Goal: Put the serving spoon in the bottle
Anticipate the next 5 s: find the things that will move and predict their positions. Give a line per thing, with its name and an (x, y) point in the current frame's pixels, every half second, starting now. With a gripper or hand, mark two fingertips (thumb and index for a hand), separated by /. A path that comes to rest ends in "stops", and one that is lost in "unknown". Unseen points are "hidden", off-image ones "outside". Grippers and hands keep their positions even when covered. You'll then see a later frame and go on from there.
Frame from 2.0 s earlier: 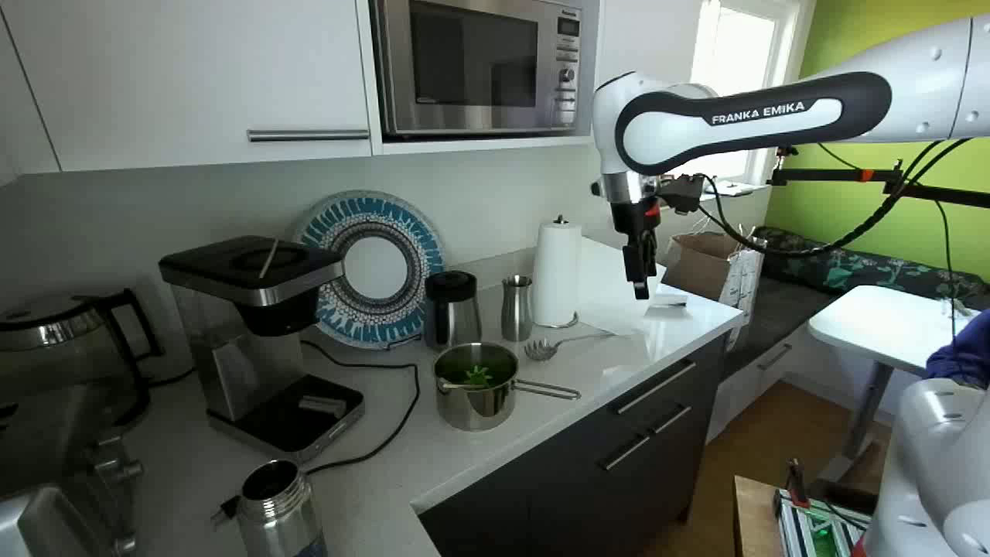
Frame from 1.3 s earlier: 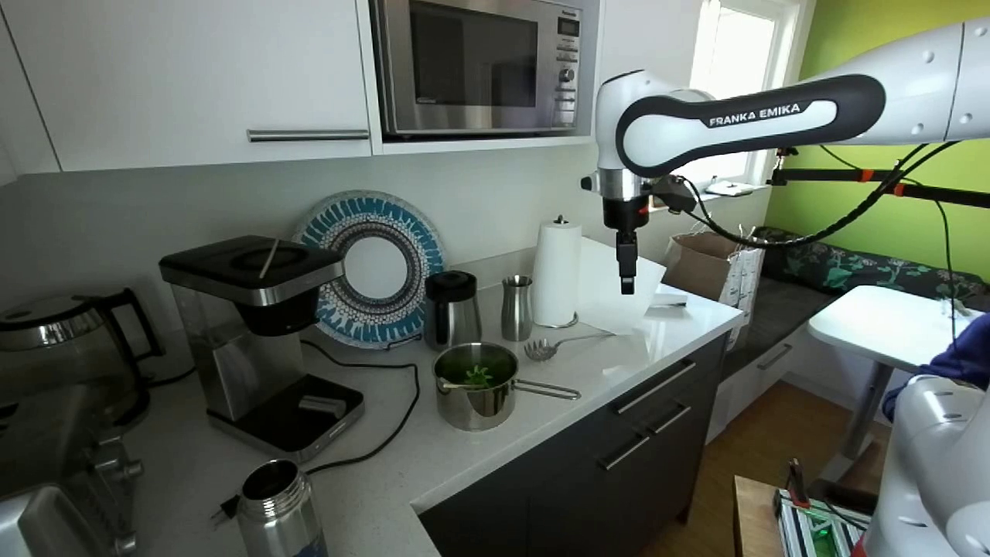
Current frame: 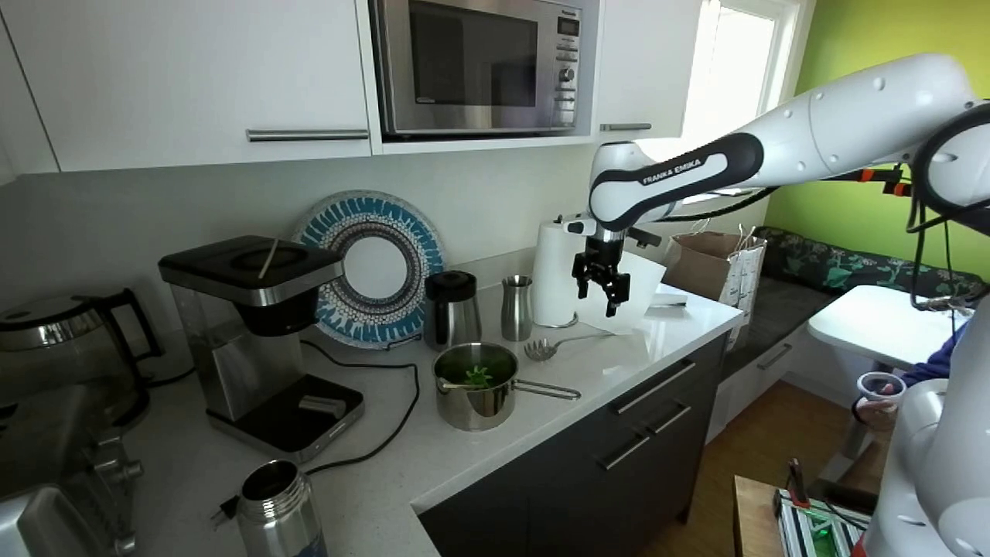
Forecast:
metal serving spoon: (565, 344) (565, 344) (565, 344) (565, 344) (565, 344) (565, 335) (556, 310) (542, 289) (528, 279) (516, 268) (493, 243)
human hand: (882, 398)/(897, 407) outside outside outside outside outside outside outside outside outside (906, 331)/(886, 340)
gripper: (584, 299)/(611, 315) (580, 340)/(608, 350) (564, 325)/(589, 341) (567, 328)/(587, 345) (565, 343)/(574, 352) (560, 341)/(563, 344) (546, 317)/(549, 320) (546, 290)/(550, 293) (541, 293)/(544, 297) (505, 259)/(511, 264) (506, 267)/(511, 272)

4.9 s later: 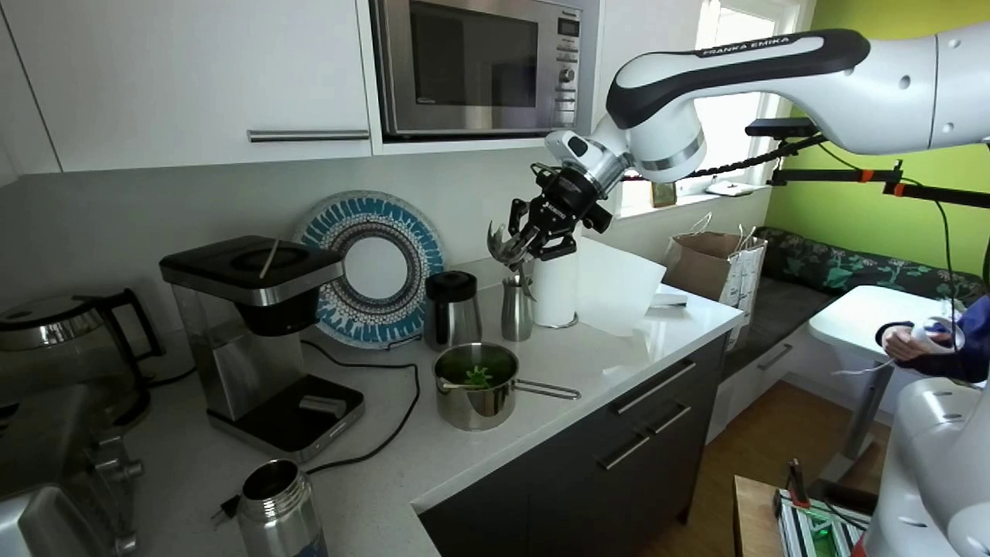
metal serving spoon: (510, 258) (446, 202) (382, 145) (417, 200) (383, 197) (320, 223) (253, 253) (231, 273) (223, 296) (220, 316) (220, 330)
human hand: (906, 331)/(886, 340) outside outside (954, 354)/(947, 365) outside outside outside outside outside outside outside
gripper: (506, 267)/(512, 271) (458, 252)/(464, 258) (364, 151)/(373, 159) (405, 213)/(412, 217) (373, 185)/(381, 188) (283, 202)/(287, 203) (229, 234)/(231, 236) (209, 254)/(211, 256) (197, 277)/(198, 280) (200, 312)/(202, 316) (200, 313)/(202, 317)

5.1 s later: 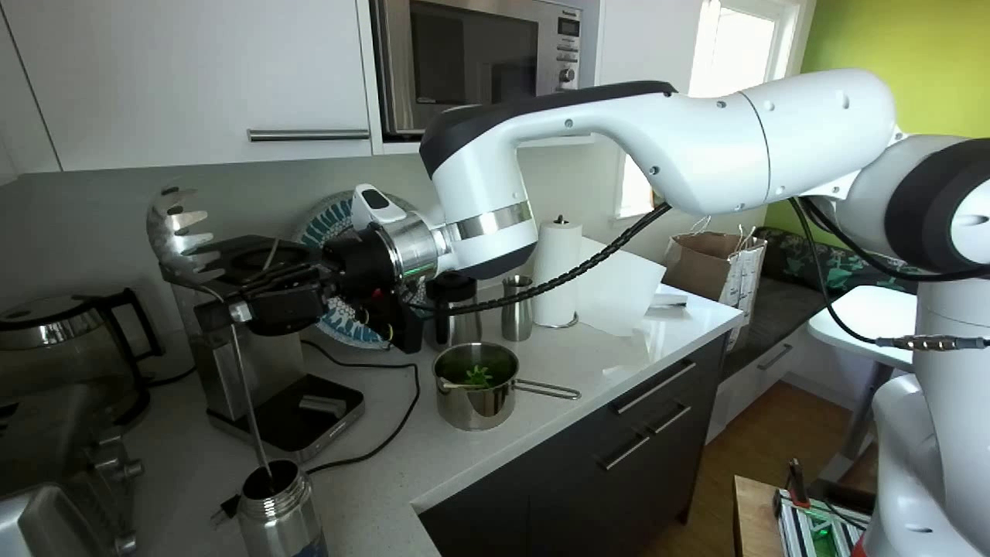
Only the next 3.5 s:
metal serving spoon: (220, 333) (222, 367) (227, 403) (235, 424) (232, 437) (225, 438) stops
steel bottle: (280, 515) (280, 515) (288, 515) (297, 515) stops
gripper: (200, 323)/(202, 326) (211, 379)/(213, 384) (225, 433)/(227, 440) (237, 453)/(238, 459) (238, 472)/(239, 478) (237, 460)/(247, 492) (247, 411)/(267, 458) (360, 363)/(406, 402)

